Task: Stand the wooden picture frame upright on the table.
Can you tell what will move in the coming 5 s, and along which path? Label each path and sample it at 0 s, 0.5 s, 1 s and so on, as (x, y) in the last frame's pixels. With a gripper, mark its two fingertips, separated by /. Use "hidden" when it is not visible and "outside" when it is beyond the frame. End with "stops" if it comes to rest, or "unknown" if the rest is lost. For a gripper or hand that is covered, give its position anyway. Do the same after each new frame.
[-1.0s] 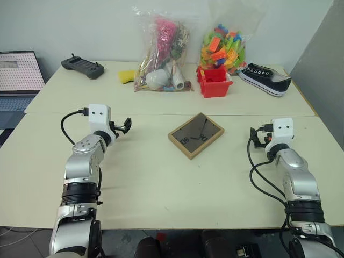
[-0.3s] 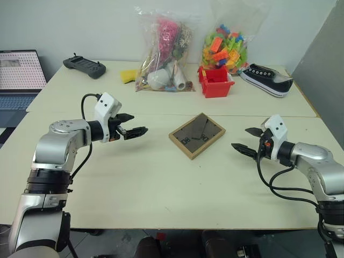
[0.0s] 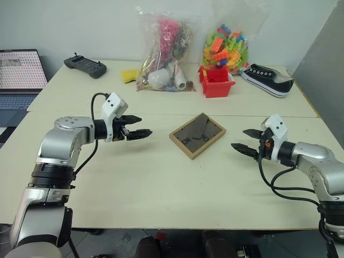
wooden picture frame: (197, 135) (197, 135) (199, 134) (191, 143) (191, 145) (186, 149) (178, 154) (178, 154) (175, 155) stops
left gripper: (142, 119)/(152, 132) (166, 122)/(168, 125) (177, 131)/(178, 132) (176, 151)/(176, 153) (167, 150)/(167, 152) (167, 152)/(167, 154) (154, 169)/(154, 170) (147, 166)/(150, 164) (157, 168)/(163, 163) (171, 170)/(176, 166) (170, 170)/(173, 168)
right gripper: (242, 131)/(231, 144) (234, 134)/(232, 136) (217, 140)/(216, 141) (210, 141)/(210, 142) (210, 138)/(210, 140) (204, 146)/(203, 147) (202, 156)/(202, 158) (208, 148)/(207, 149) (193, 153)/(193, 155) (190, 152)/(190, 154) (209, 135)/(209, 137)

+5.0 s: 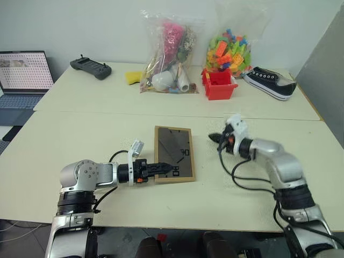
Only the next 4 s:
wooden picture frame: (174, 154) (174, 140) (175, 134) (175, 140) (184, 144) (187, 146) (189, 144) (179, 124) (176, 134)
left gripper: (170, 170)/(173, 168) (170, 160)/(173, 156) (170, 155)/(173, 152) (169, 160)/(172, 157) (177, 161)/(181, 159) (181, 163)/(184, 161) (171, 153)/(176, 148) (150, 147)/(156, 147) (139, 144)/(155, 154)
right gripper: (209, 135)/(209, 137) (188, 121)/(179, 132) (186, 115)/(172, 132) (221, 118)/(210, 138) (202, 111)/(198, 134) (195, 125)/(196, 134) (198, 126)/(198, 134) (188, 127)/(186, 135) (181, 147)/(178, 150)

